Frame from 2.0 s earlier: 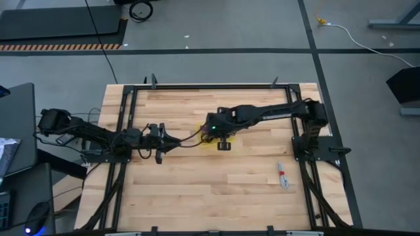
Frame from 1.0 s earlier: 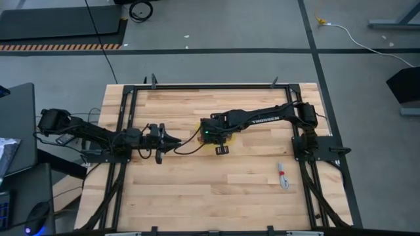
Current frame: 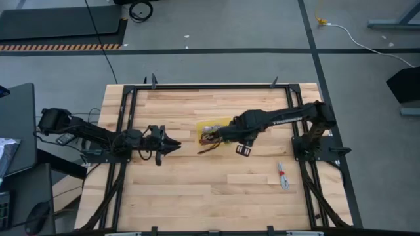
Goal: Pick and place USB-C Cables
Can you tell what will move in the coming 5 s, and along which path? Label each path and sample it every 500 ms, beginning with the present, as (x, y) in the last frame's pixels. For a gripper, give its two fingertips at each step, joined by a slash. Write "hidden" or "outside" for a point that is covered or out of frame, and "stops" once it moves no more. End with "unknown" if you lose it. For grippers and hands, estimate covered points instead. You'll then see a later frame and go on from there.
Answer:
white cable with red strap: (283, 176) (283, 176) (283, 176) (283, 176) hidden hidden hidden hidden hidden (259, 157) (246, 147)
robot's left gripper: (181, 143)/(181, 146) (181, 145)/(181, 148) (181, 145)/(181, 148) (181, 149)/(180, 152) (180, 153)/(180, 156) stops
robot's right gripper: (247, 139)/(249, 134) (253, 149)/(257, 144) (264, 156)/(269, 151) (275, 166)/(283, 161) (282, 175)/(291, 170) (280, 178)/(289, 174) (279, 180)/(287, 176) (278, 179)/(284, 176) (278, 177)/(279, 176) (265, 167)/(265, 166) (247, 150)/(248, 148)

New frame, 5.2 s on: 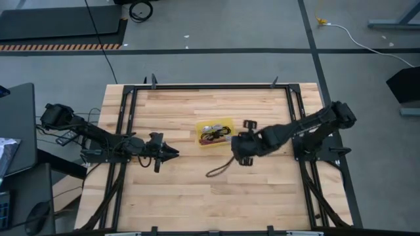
white cable with red strap: (238, 140) (223, 132) (217, 136) stops
robot's left gripper: (179, 152)/(179, 155) (179, 152)/(179, 155) (179, 153)/(179, 156) (179, 153)/(179, 156) (179, 153)/(179, 156) (179, 152)/(179, 155) (179, 151)/(179, 154) (180, 148)/(180, 150) (179, 149)/(179, 150) (180, 142)/(180, 142) (180, 139)/(180, 139)
robot's right gripper: (239, 142)/(239, 141) (223, 130)/(223, 129) (220, 135)/(219, 134) (218, 138)/(217, 135) (220, 137)/(218, 131) (226, 123)/(229, 117) (238, 123)/(242, 117) (236, 125)/(240, 120) (243, 127)/(244, 127) (242, 131)/(242, 131) (235, 129)/(235, 129)

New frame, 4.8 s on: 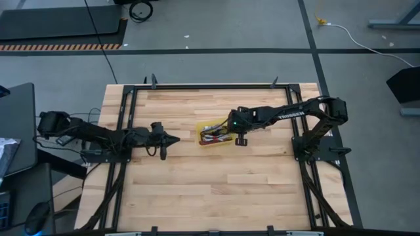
white cable with red strap: (215, 138) (215, 138) (215, 138) (215, 138) (215, 138) (214, 139) (213, 145) stops
yellow plastic tray: (216, 132) (216, 132) (216, 132) (216, 132) (216, 132) (215, 134) (214, 139) stops
coiled black cable: (216, 134) (216, 134) (216, 134) (216, 134) (216, 134) (215, 135) (214, 140) stops
robot's left gripper: (180, 139)/(180, 139) (183, 139)/(183, 139) (183, 137)/(183, 137) (182, 138)/(182, 138) (191, 137)/(191, 137) (196, 136)/(196, 136) (196, 143)/(196, 143) stops
robot's right gripper: (235, 129)/(235, 129) (235, 130)/(235, 130) (235, 131)/(235, 131) (235, 131)/(235, 131) (234, 131)/(234, 131) (232, 136)/(232, 136) (231, 141)/(231, 141) (231, 145)/(231, 145) stops

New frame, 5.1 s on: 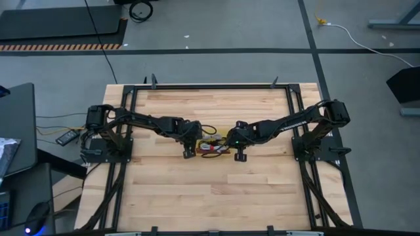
robot's left gripper: (196, 144)/(196, 144) (194, 143)/(194, 144) (193, 143)/(194, 144) (193, 142)/(193, 142) (194, 141)/(194, 142) (185, 139)/(185, 140) (185, 135)/(185, 136) (174, 139)/(174, 139) (167, 139)/(167, 139) stops
robot's right gripper: (232, 144)/(232, 144) (231, 142)/(231, 142) (232, 143)/(232, 142) (234, 144)/(234, 144) (233, 145)/(233, 145) (240, 143)/(240, 143) (245, 136)/(245, 136) (246, 146)/(246, 145) (259, 141)/(259, 140) (260, 137)/(260, 137) (258, 140)/(258, 140)

